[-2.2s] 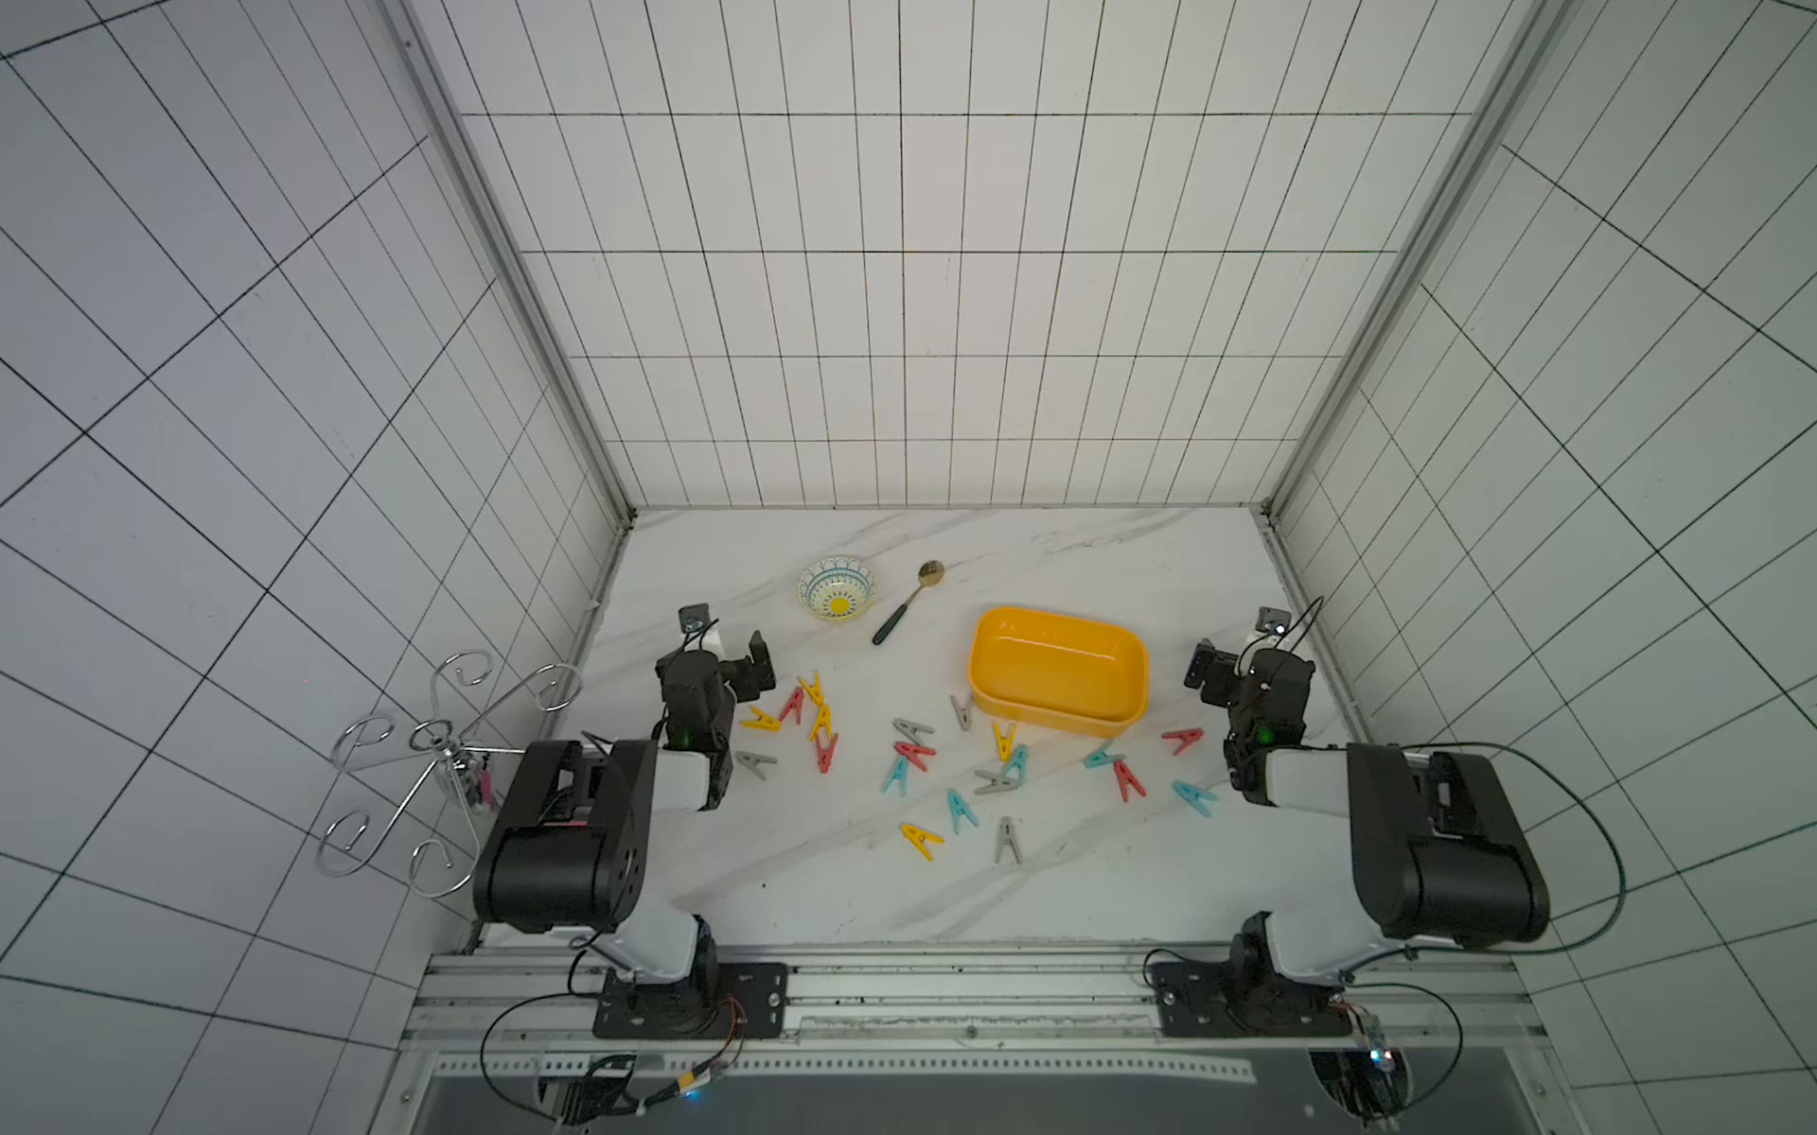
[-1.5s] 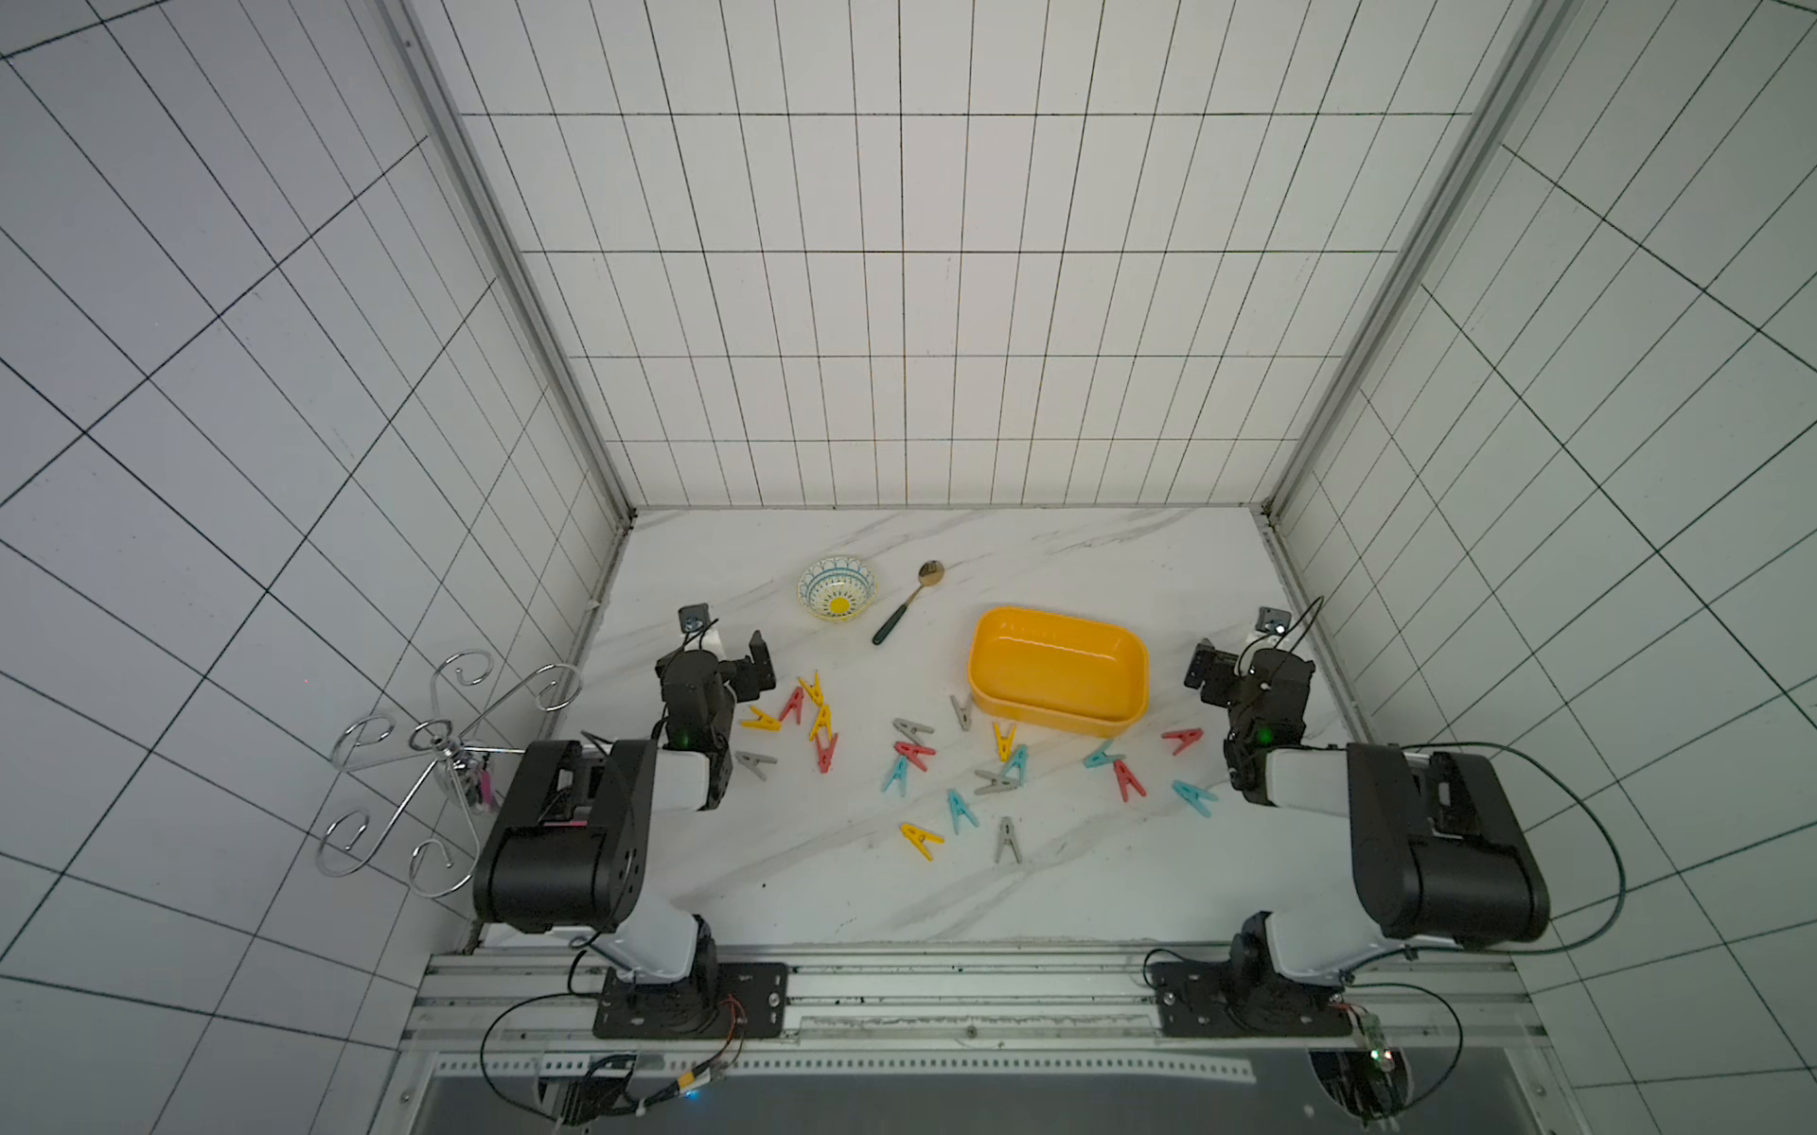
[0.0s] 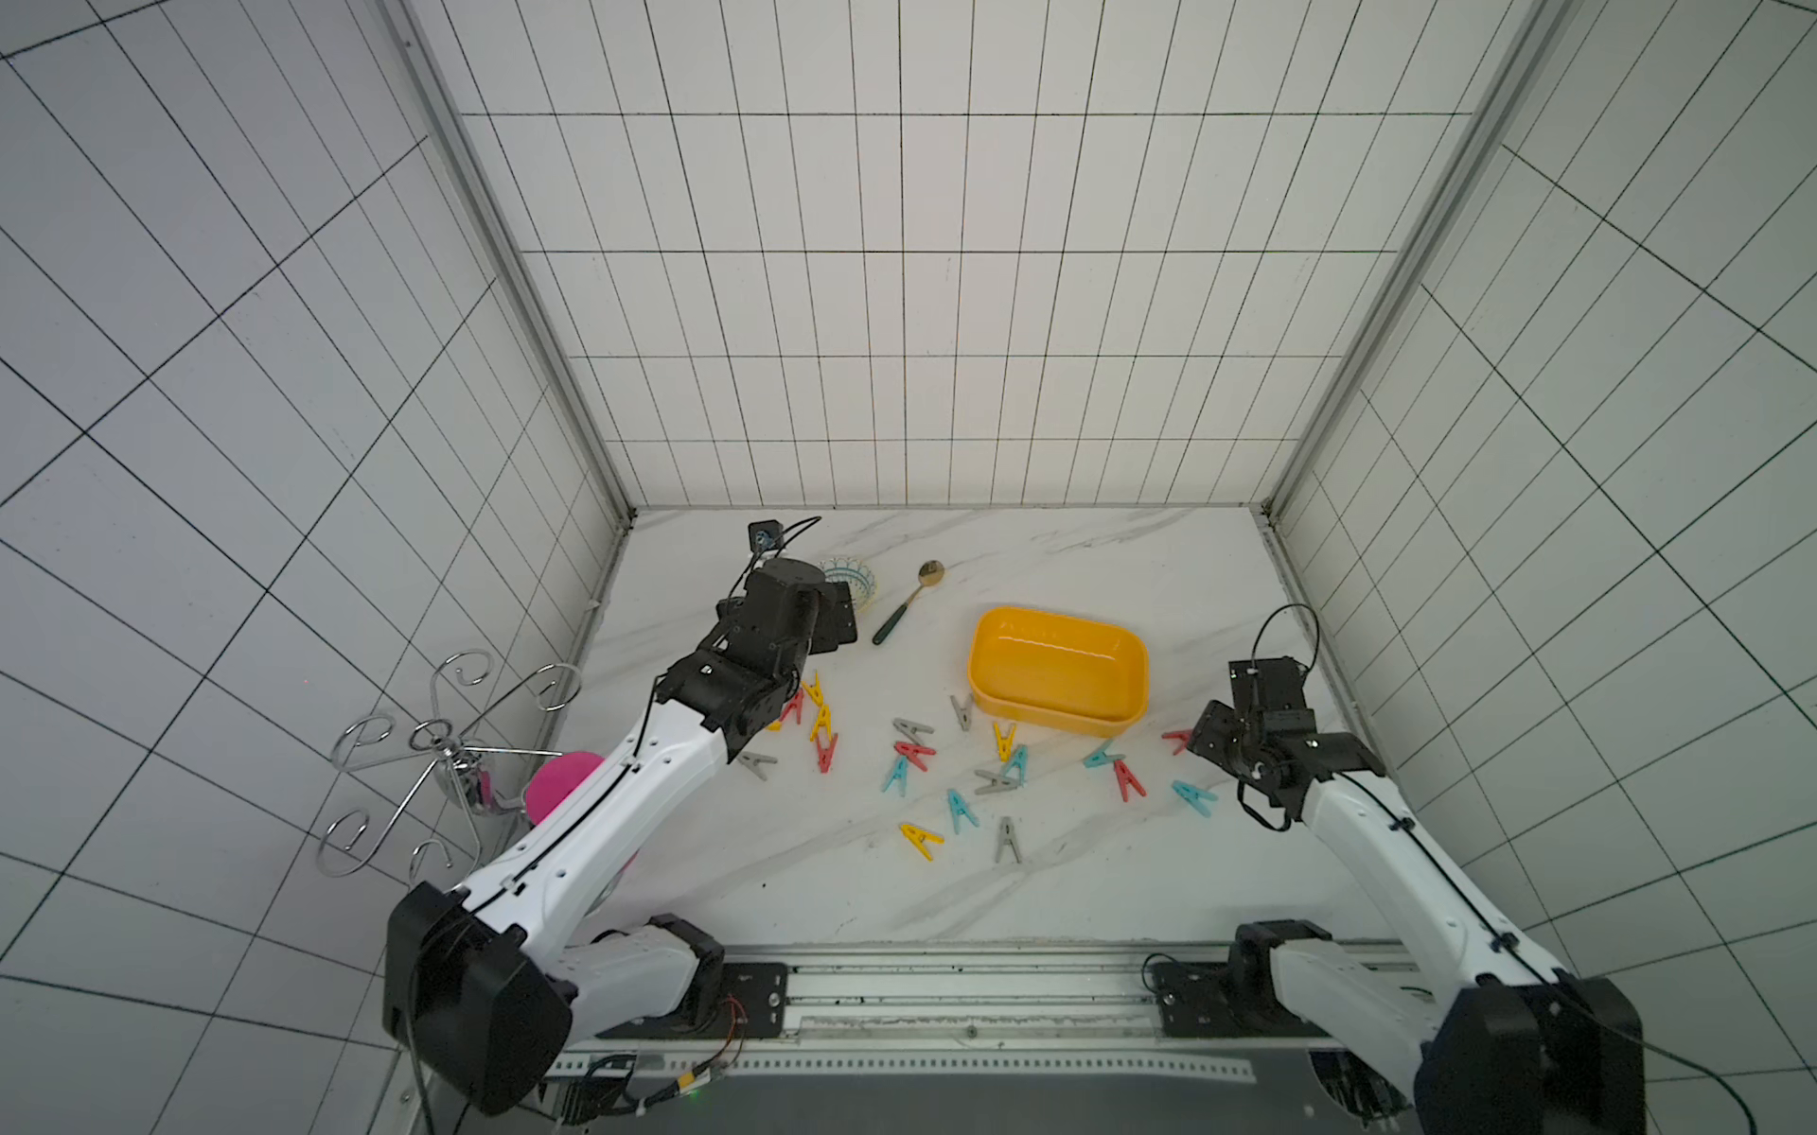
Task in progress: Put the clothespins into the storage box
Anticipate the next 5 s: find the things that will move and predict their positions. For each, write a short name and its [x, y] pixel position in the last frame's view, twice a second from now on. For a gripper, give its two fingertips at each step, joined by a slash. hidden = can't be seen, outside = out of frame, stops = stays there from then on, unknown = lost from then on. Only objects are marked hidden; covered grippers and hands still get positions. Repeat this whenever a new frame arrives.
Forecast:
robot's left gripper: [758, 602]/[834, 589] [773, 634]/[847, 624] [766, 632]/[841, 622] [766, 629]/[840, 620] [768, 625]/[842, 615] [769, 622]/[844, 612] [778, 629]/[851, 619] stops
robot's right gripper: [1205, 729]/[1256, 759] [1185, 746]/[1217, 763] [1173, 755]/[1199, 769] [1170, 740]/[1198, 754] [1163, 715]/[1214, 734] [1157, 720]/[1222, 739] [1151, 717]/[1206, 735] [1152, 717]/[1195, 733] [1157, 717]/[1205, 734] [1155, 724]/[1198, 739] [1167, 730]/[1184, 736]

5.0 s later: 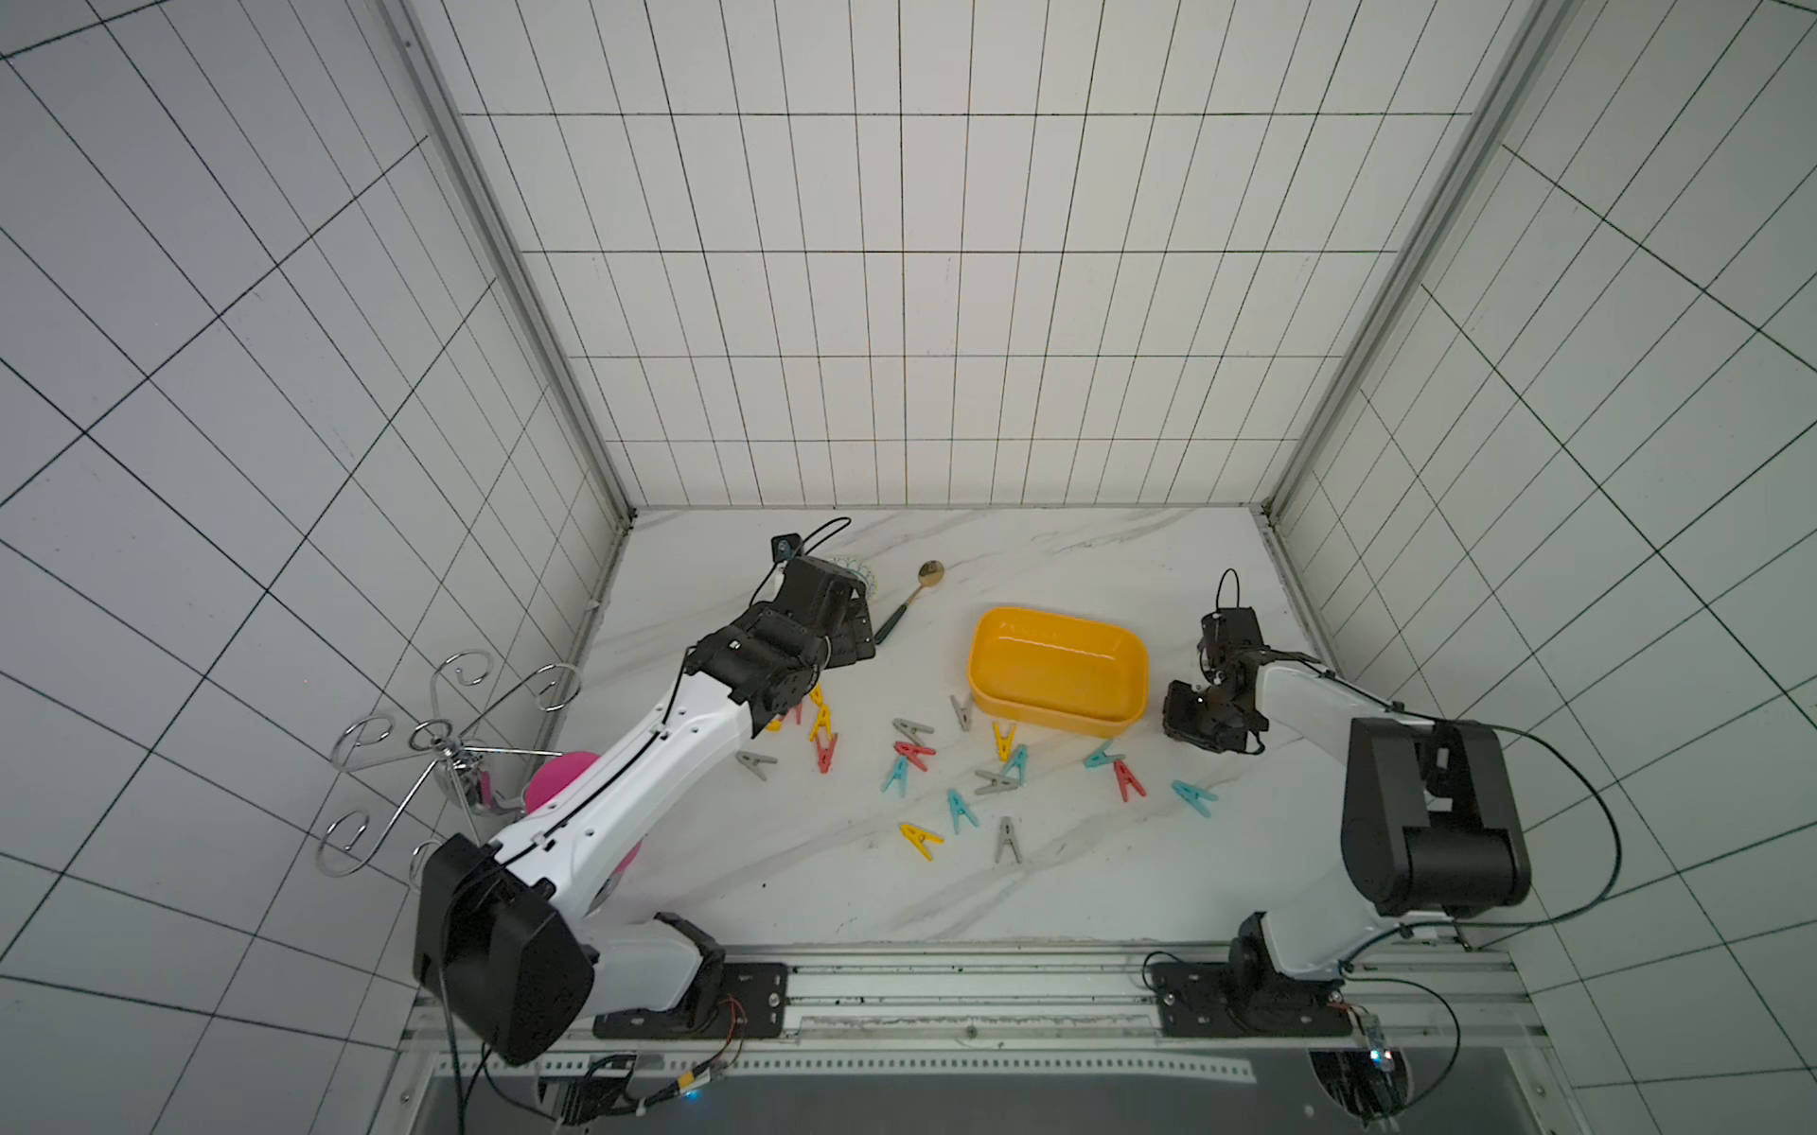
robot's right gripper: [1167, 730]/[1185, 736] [1175, 719]/[1186, 723] [1117, 642]/[1127, 643] [1094, 681]/[1104, 682] [1096, 668]/[1117, 669] [1177, 688]/[1217, 706] [1179, 783]/[1218, 811] [1184, 780]/[1224, 809] [1178, 771]/[1217, 800] [1174, 774]/[1207, 799] [1167, 773]/[1202, 798]

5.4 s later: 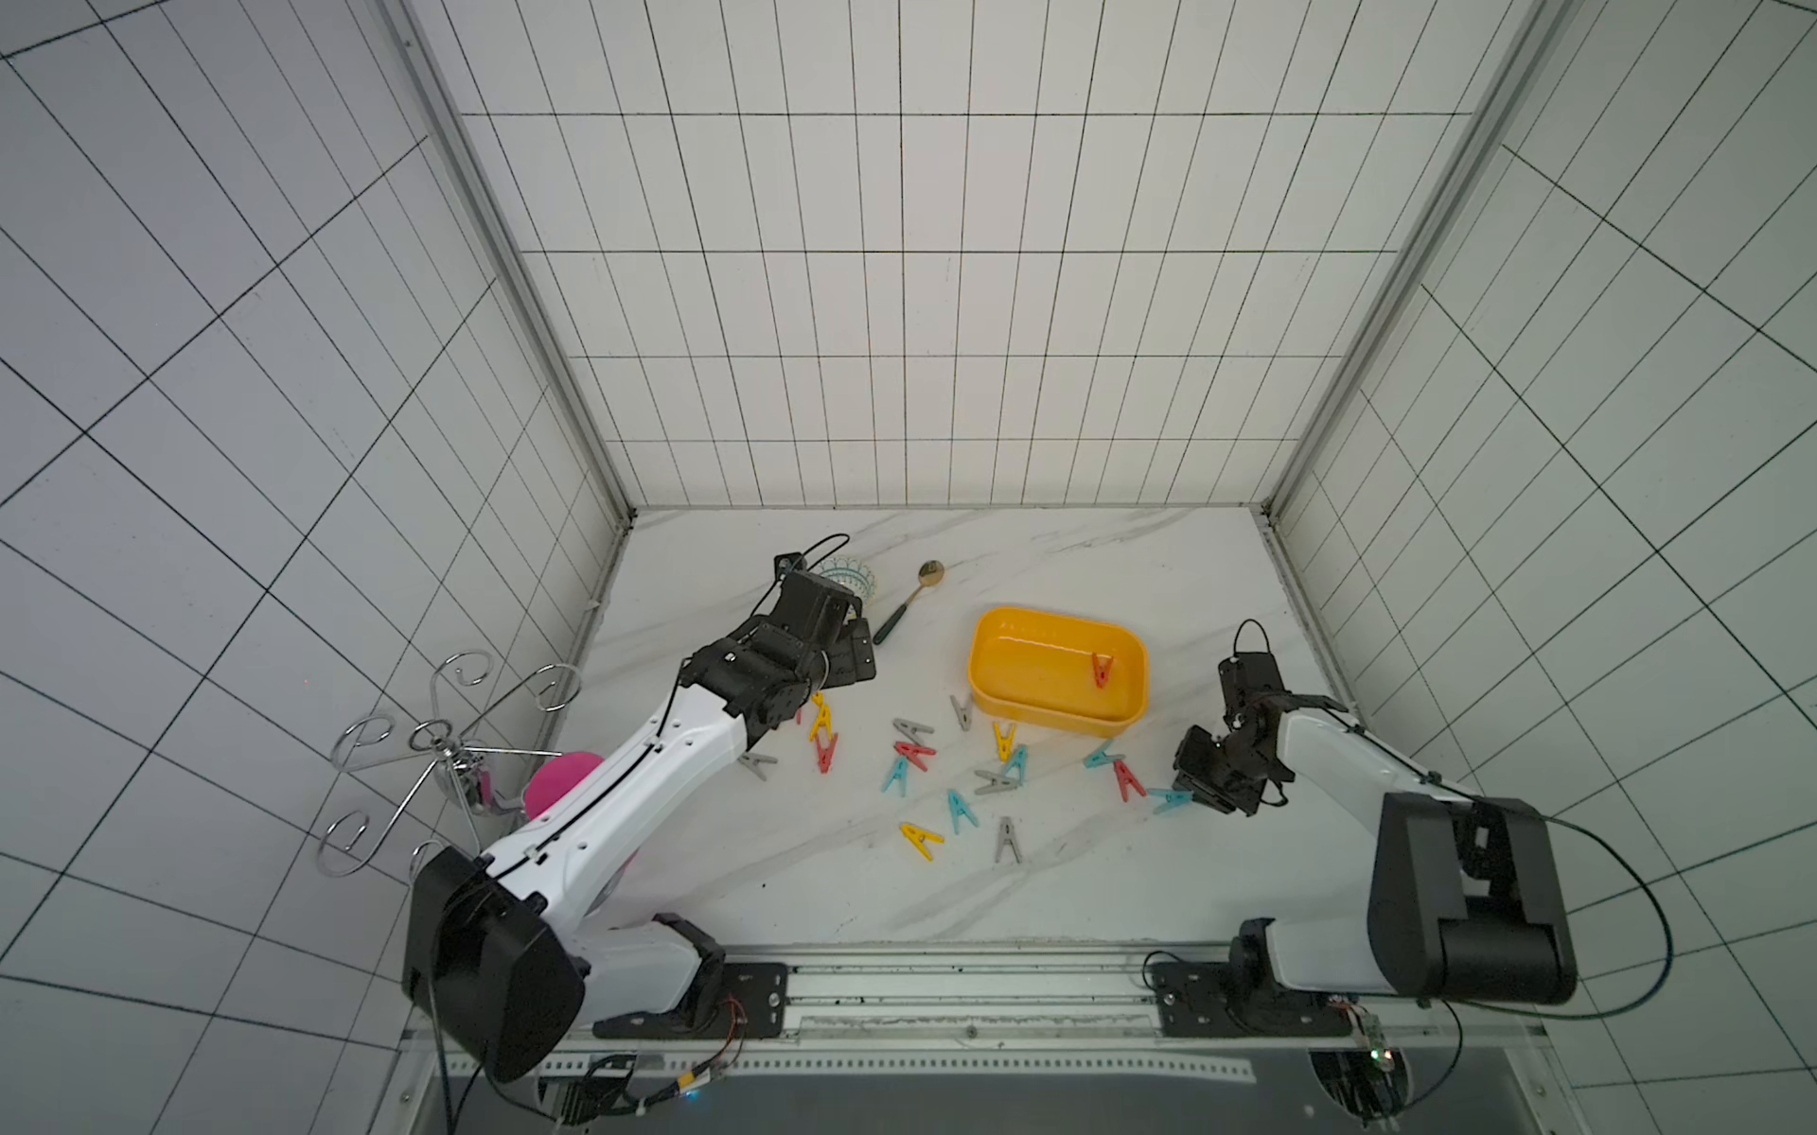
teal clothespin: [1173, 797] [1173, 806] [1172, 808] [1170, 820] [1170, 820] [1170, 820] [1167, 826] [1179, 801] [1150, 726] [1109, 662] [1092, 665]
robot's left gripper: [786, 654]/[859, 641] [789, 658]/[861, 645] [783, 665]/[856, 651] [780, 663]/[853, 648] [778, 663]/[851, 648] [776, 666]/[849, 651] [775, 668]/[849, 653] [775, 668]/[849, 653] [798, 671]/[873, 665] [810, 679]/[884, 676] [806, 683]/[879, 680]
robot's right gripper: [1174, 785]/[1192, 797] [1171, 791]/[1204, 811] [1157, 792]/[1194, 815] [1156, 787]/[1186, 807] [1158, 795]/[1192, 813] [1152, 809]/[1182, 822] [1159, 811]/[1175, 818] [1170, 805]/[1184, 810] [1167, 683]/[1181, 687] [1091, 652]/[1105, 652] [1073, 652]/[1092, 652]

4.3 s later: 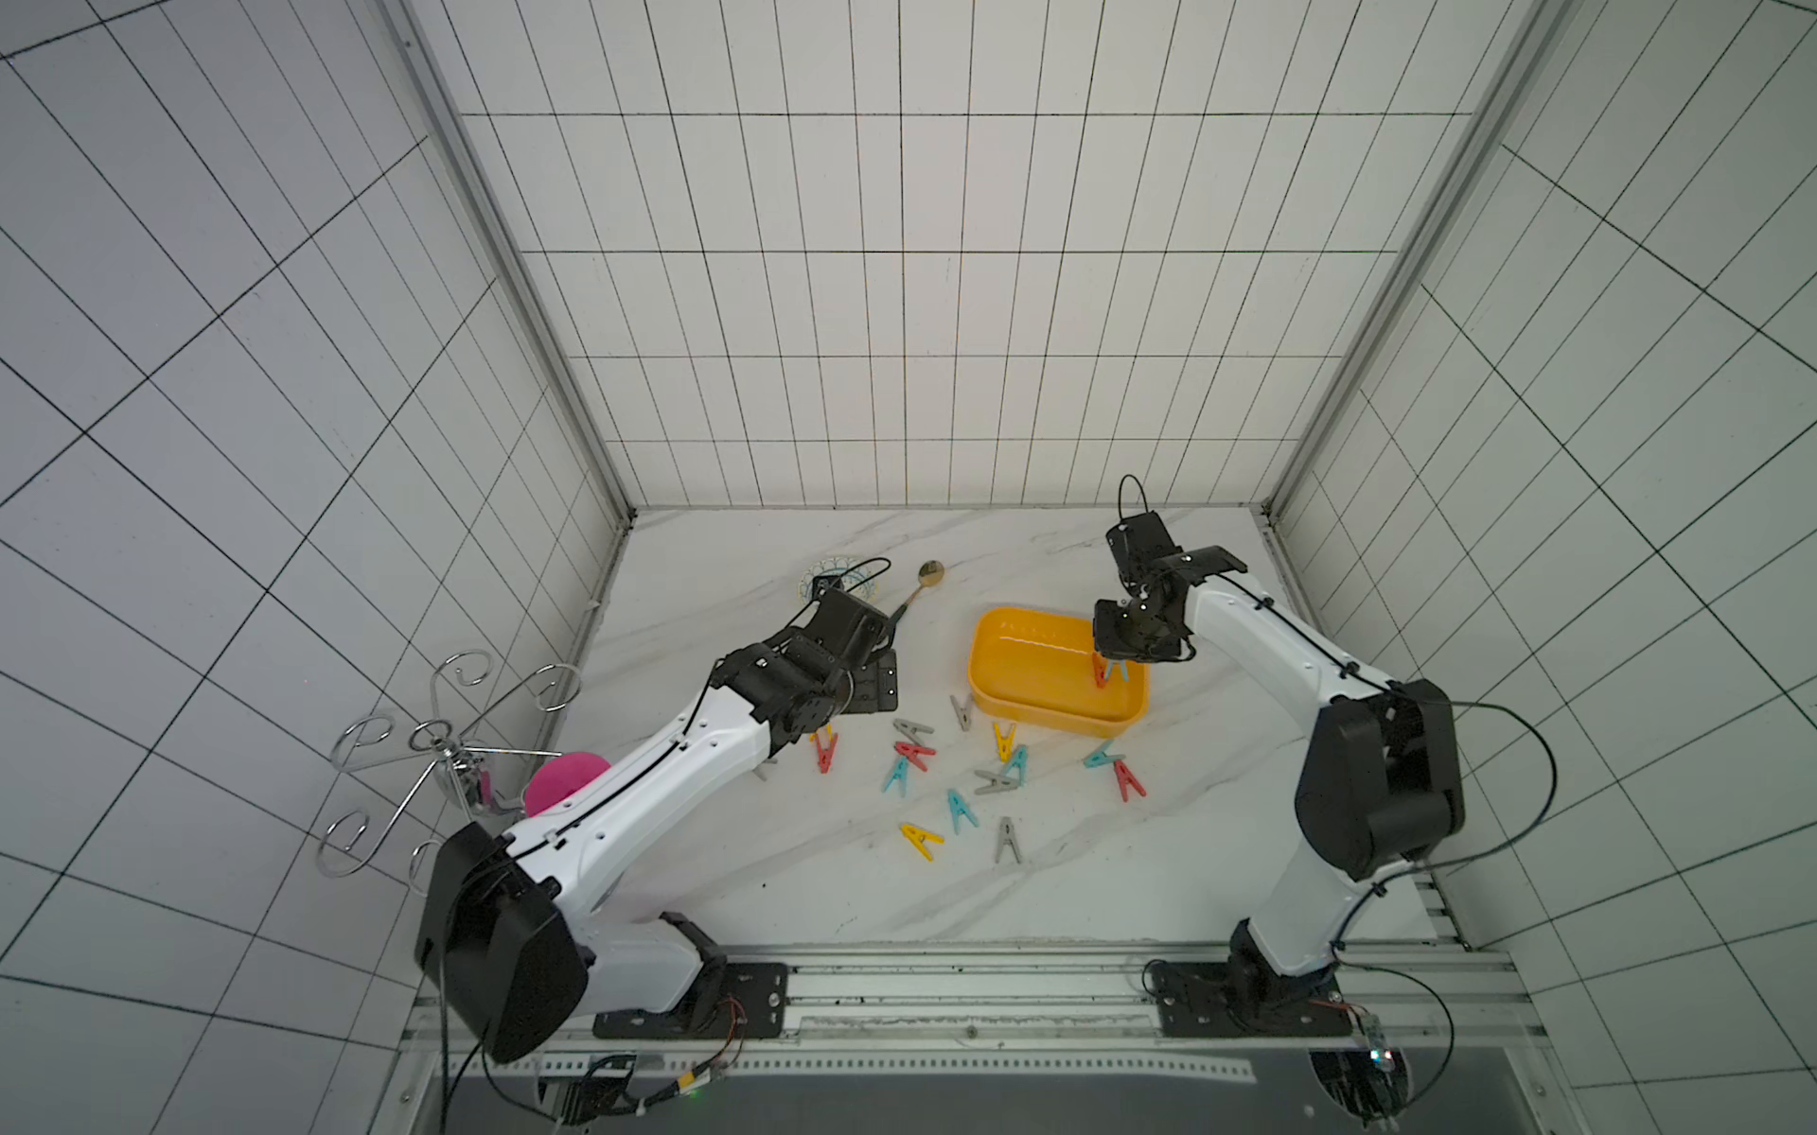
teal clothespin: [1116, 661] [1099, 664] [1082, 667] [1082, 667] [1082, 667] [1082, 667] [1079, 661] [1079, 661] hidden [1079, 661] [1079, 661]
robot's right gripper: [1111, 649]/[1125, 650] [1076, 654]/[1090, 653] [1082, 636]/[1105, 635] [1125, 747]/[1156, 752] [1112, 787]/[1136, 792] [1109, 785]/[1123, 788] [1121, 786]/[1124, 786] [1099, 725]/[1102, 725] [1058, 664]/[1060, 664] [1058, 662]/[1070, 663] [1087, 654]/[1109, 657]

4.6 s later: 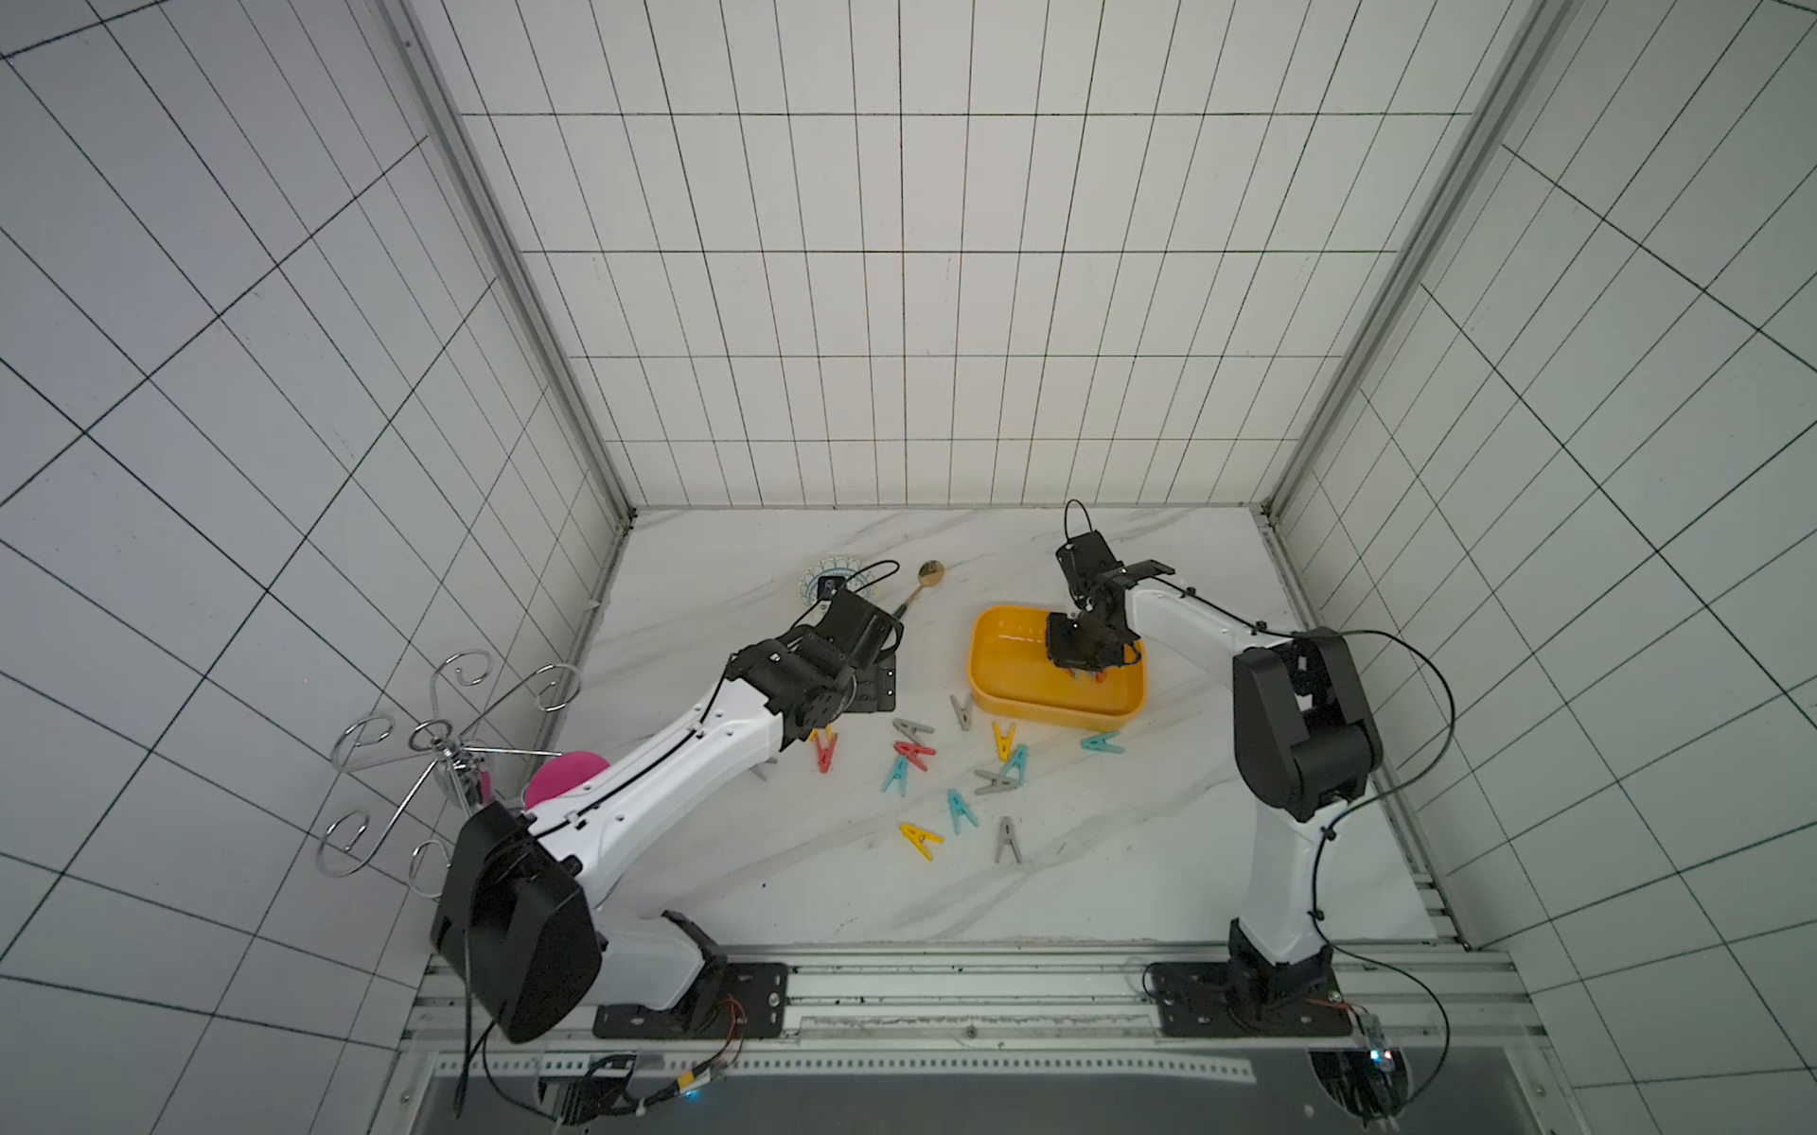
teal clothespin: [1101, 743] [1101, 743] [1101, 743] [1099, 743] [1096, 743] [1078, 741] [1073, 741] hidden hidden hidden [1050, 721]
robot's right gripper: [1056, 660]/[1070, 662] [1102, 680]/[1127, 684] [1109, 763]/[1150, 770] [1090, 754]/[1132, 759] [1080, 743]/[1115, 743] [1066, 755]/[1095, 753] [1067, 768]/[1100, 764] [1056, 745]/[1088, 740] [1055, 741]/[1072, 739] [1052, 744]/[1058, 744] [1047, 728]/[1051, 728]

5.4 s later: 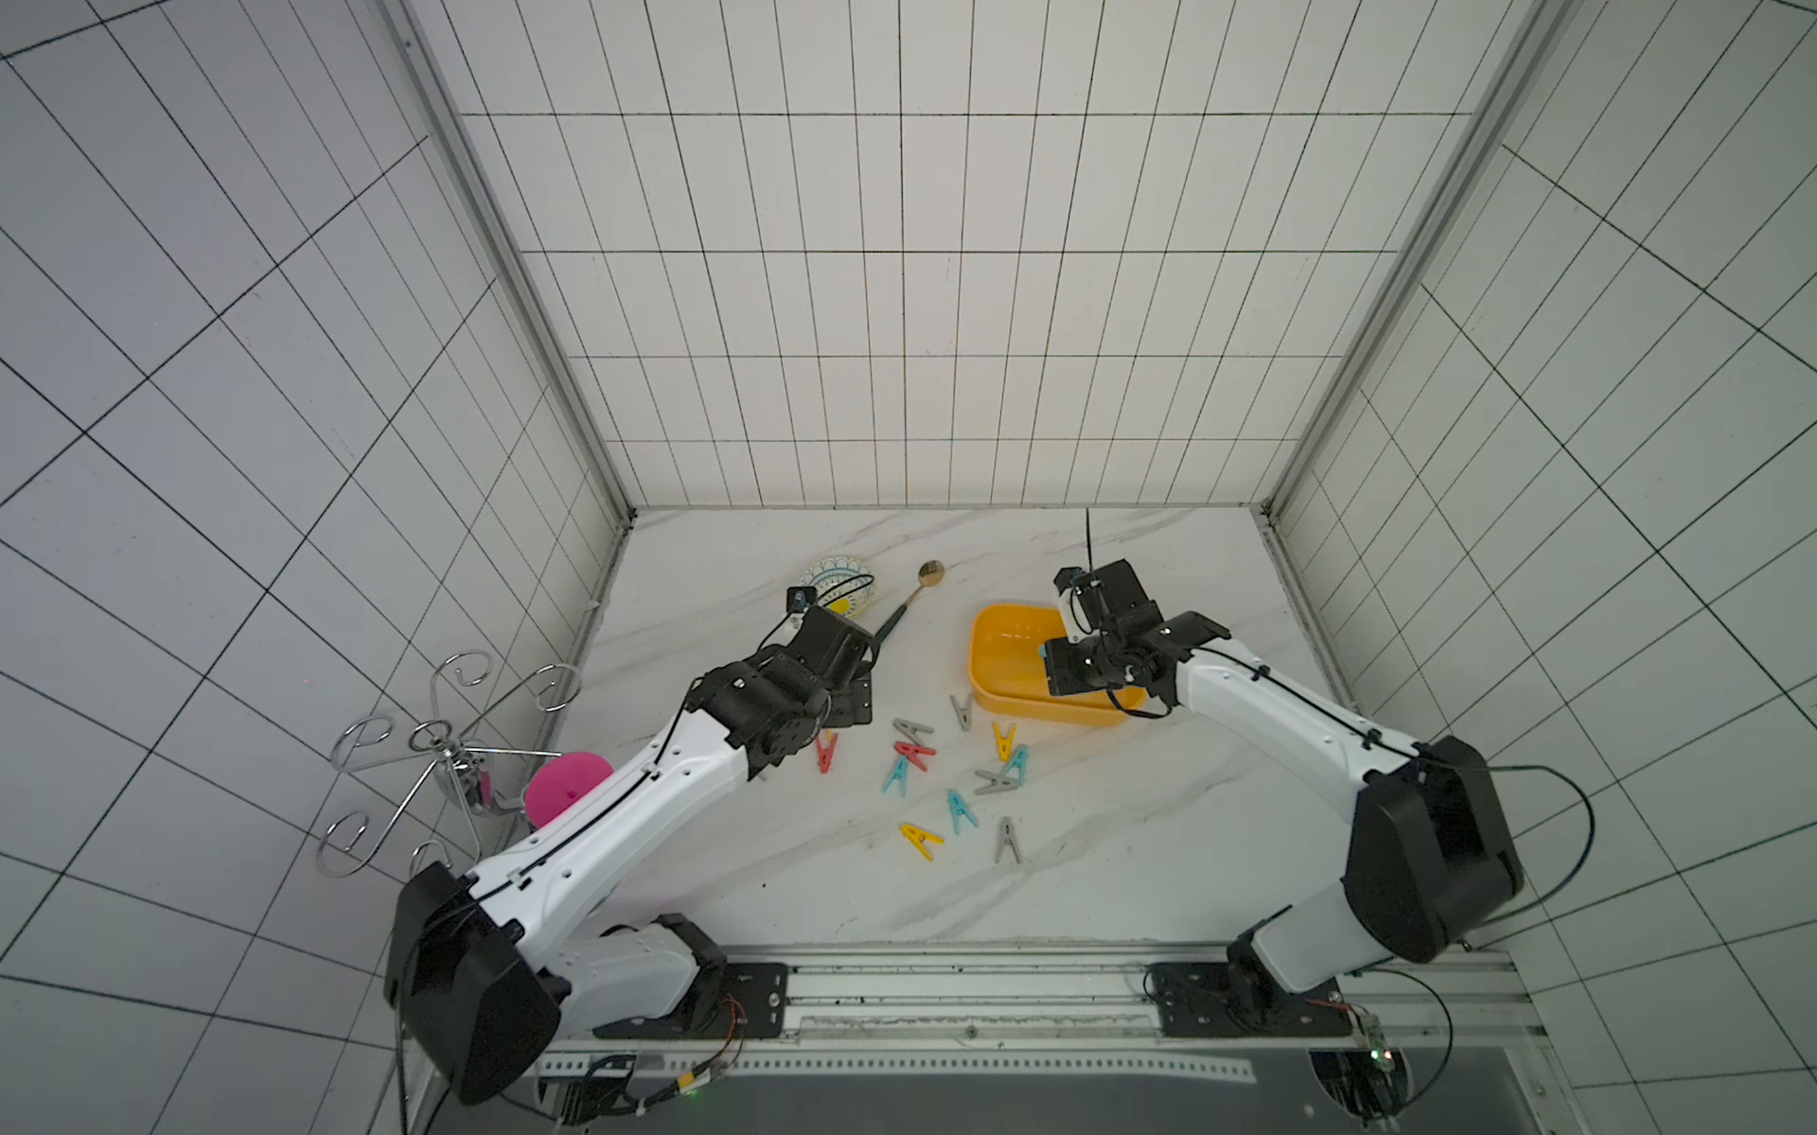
teal clothespin: [1014, 763] [1014, 763] [1014, 763] [1014, 763] [1014, 763] hidden hidden hidden hidden [1033, 664] [1033, 670]
robot's right gripper: [1050, 669]/[1053, 668] [1048, 668]/[1052, 668] [1041, 661]/[1063, 658] [1039, 703]/[1069, 695] [1025, 777]/[1055, 769] [1018, 781]/[1040, 777] [1030, 778]/[1034, 777] [1057, 752]/[1061, 751] [1049, 669]/[1051, 669] [1038, 657]/[1045, 656] [1040, 643]/[1055, 641]

